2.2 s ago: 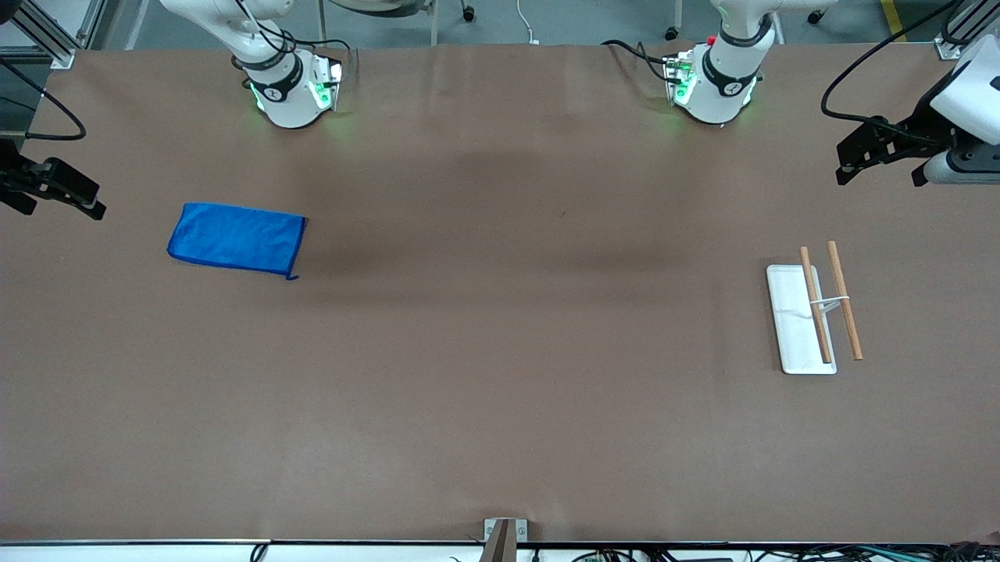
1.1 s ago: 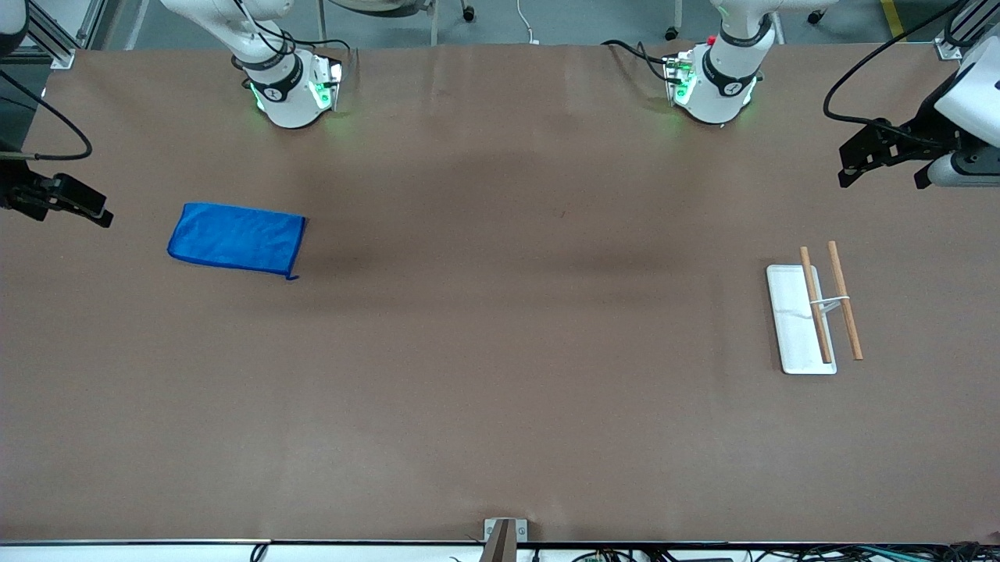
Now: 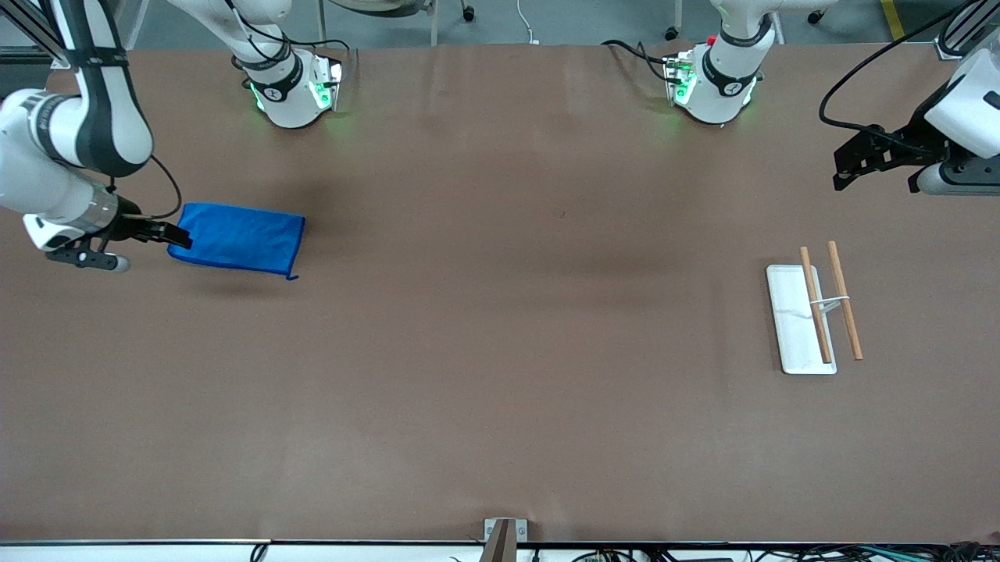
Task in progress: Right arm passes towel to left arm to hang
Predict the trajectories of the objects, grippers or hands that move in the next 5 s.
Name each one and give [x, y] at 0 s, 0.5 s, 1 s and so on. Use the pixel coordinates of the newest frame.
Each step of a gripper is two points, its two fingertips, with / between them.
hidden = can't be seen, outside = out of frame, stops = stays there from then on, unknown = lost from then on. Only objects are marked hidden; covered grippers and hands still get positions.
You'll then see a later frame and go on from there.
blue towel: [237, 239] [237, 239] [239, 239] [244, 239] [244, 238] [245, 244] [323, 255] [409, 240] [490, 208] [539, 183] [558, 188]
robot's left gripper: [838, 186]/[906, 188] [836, 187]/[904, 189] [836, 187]/[904, 189] [836, 187]/[904, 189] [836, 187]/[904, 189] [821, 185]/[887, 191] [737, 207]/[771, 235] [685, 243]/[682, 277] [619, 247]/[596, 278] [560, 229]/[531, 252] [573, 222]/[545, 236]
robot's right gripper: [147, 237]/[187, 243] [196, 240]/[230, 246] [208, 242]/[239, 247] [226, 241]/[231, 242] [225, 232]/[229, 233] [236, 247]/[236, 247] [318, 250]/[318, 250] [413, 236]/[413, 236] [497, 203]/[497, 203] [555, 166]/[555, 166] [575, 177]/[575, 177]

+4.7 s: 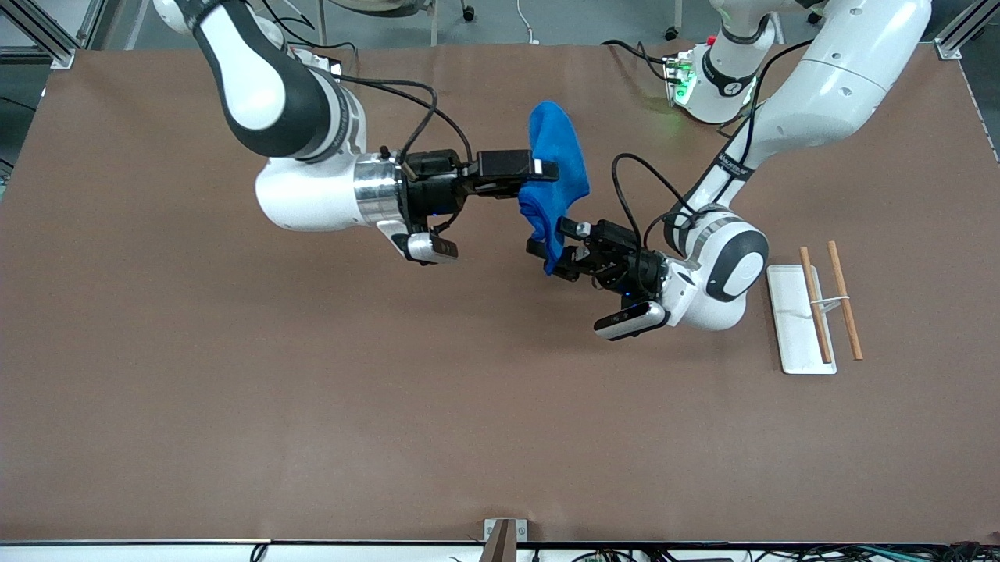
blue towel: [555, 181] [559, 192] [558, 197] [562, 201] [572, 217] [569, 272] [584, 291] [589, 293] [641, 296] [678, 304] [719, 309]
robot's left gripper: [559, 224]/[530, 242] [585, 227]/[557, 241] [594, 226]/[573, 236] [583, 226]/[577, 229] [583, 230]/[582, 230] [587, 234]/[586, 234] [598, 266]/[597, 267] [599, 276]/[599, 276] [648, 278]/[649, 278] [702, 292]/[702, 291] [745, 290]/[745, 289]
robot's right gripper: [570, 168]/[570, 168] [574, 178]/[574, 178] [573, 185]/[573, 185] [573, 187]/[573, 187] [567, 197]/[567, 192] [472, 268]/[486, 247] [343, 314]/[369, 298] [170, 318]/[208, 308] [76, 305]/[137, 292] [73, 253]/[135, 243] [81, 213]/[141, 206]

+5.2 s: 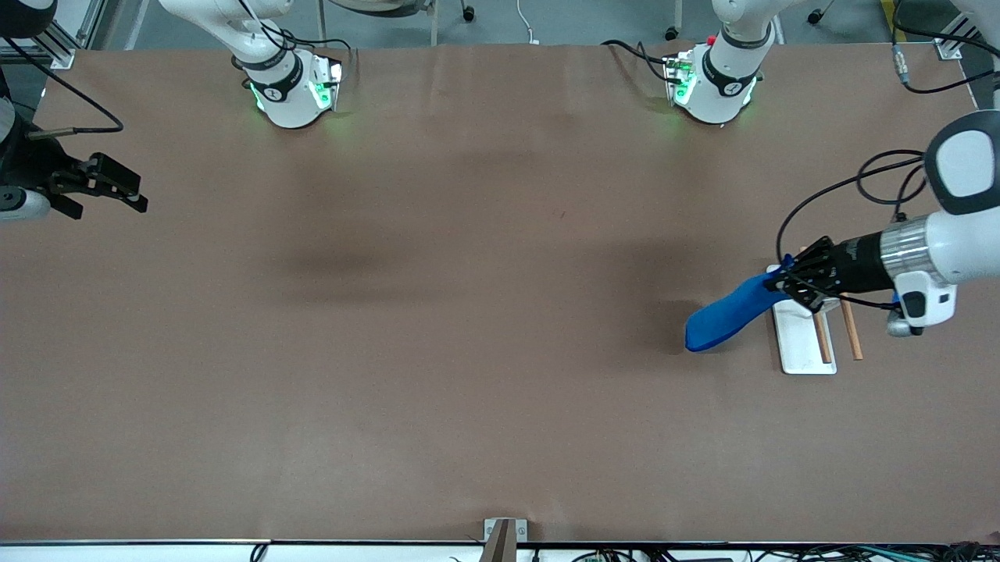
blue towel: [737, 309] [787, 285] [824, 290] [845, 297] [847, 297] [845, 298] [848, 298] [848, 300] [847, 301] [847, 300] [835, 300]
robot's left gripper: [768, 285]/[768, 284] [832, 268]/[832, 267] [887, 269]/[888, 268] [925, 278]/[926, 278] [912, 283]/[913, 282] [911, 288]/[912, 287] [922, 286]/[923, 285] [927, 295]/[928, 295] [923, 301]/[924, 300] [923, 304]/[924, 304] [920, 305]/[933, 303]

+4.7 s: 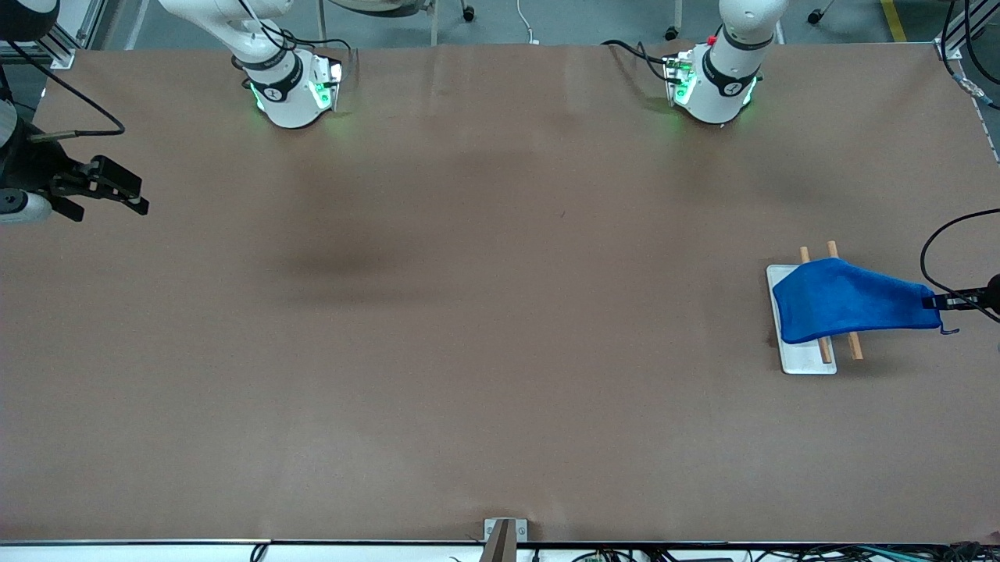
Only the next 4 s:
blue towel: [847, 300] [829, 300] [817, 300] stops
robot's left gripper: [926, 304]/[927, 303] [917, 306]/[940, 304] [932, 311]/[977, 309] [926, 281]/[983, 278] [904, 249]/[971, 245] [886, 225]/[960, 222] [870, 191]/[943, 186] [847, 164]/[917, 160] [841, 157]/[911, 155]

